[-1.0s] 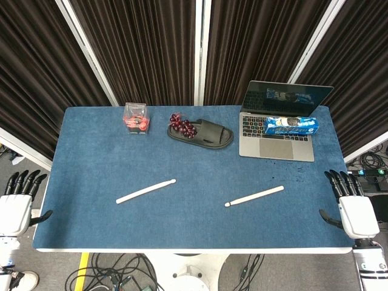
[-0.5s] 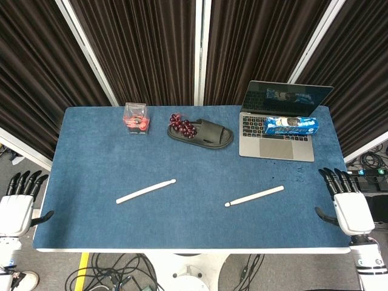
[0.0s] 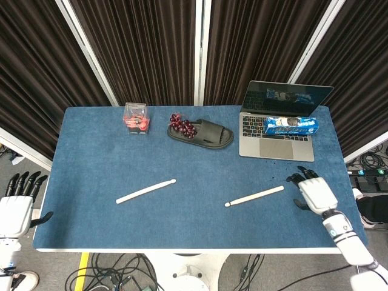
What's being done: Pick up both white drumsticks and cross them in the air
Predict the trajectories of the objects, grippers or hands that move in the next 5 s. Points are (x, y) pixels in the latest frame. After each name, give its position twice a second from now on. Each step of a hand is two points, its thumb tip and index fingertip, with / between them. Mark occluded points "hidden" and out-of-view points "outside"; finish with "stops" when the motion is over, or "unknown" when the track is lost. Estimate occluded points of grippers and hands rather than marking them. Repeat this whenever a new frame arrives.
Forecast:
white drumstick: (255, 196) (255, 196) (255, 196) (254, 196) (254, 196) (261, 182) (278, 167) (286, 163) (286, 165) (285, 166) (286, 168)
left robot hand: (53, 213)/(47, 176) (53, 212)/(47, 176) (53, 211)/(47, 175) (52, 211)/(47, 175) (56, 209)/(51, 173) (82, 199)/(83, 173) (115, 198)/(118, 180) (129, 201)/(133, 190) (128, 201)/(131, 193) stops
right robot hand: (294, 200)/(287, 180) (277, 198)/(272, 187) (273, 195)/(269, 188) (272, 196)/(268, 189) (272, 196)/(268, 189) (281, 186)/(278, 177) (298, 174)/(297, 165) (305, 171)/(306, 162) (305, 173)/(305, 164) (304, 174)/(304, 165) (304, 176)/(304, 167)

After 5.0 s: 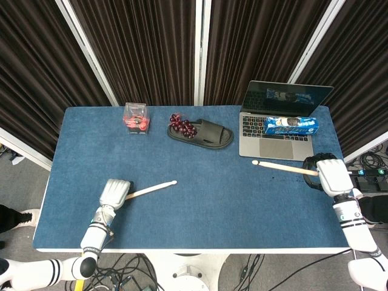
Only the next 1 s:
white drumstick: (147, 191) (154, 183) (180, 178)
white drumstick: (286, 168) (279, 177) (229, 184)
left robot hand: (128, 201)/(130, 194) (130, 200)/(136, 191) (156, 194)/(162, 185)
right robot hand: (304, 176)/(304, 167) (297, 188)/(297, 178) (246, 192)/(245, 184)

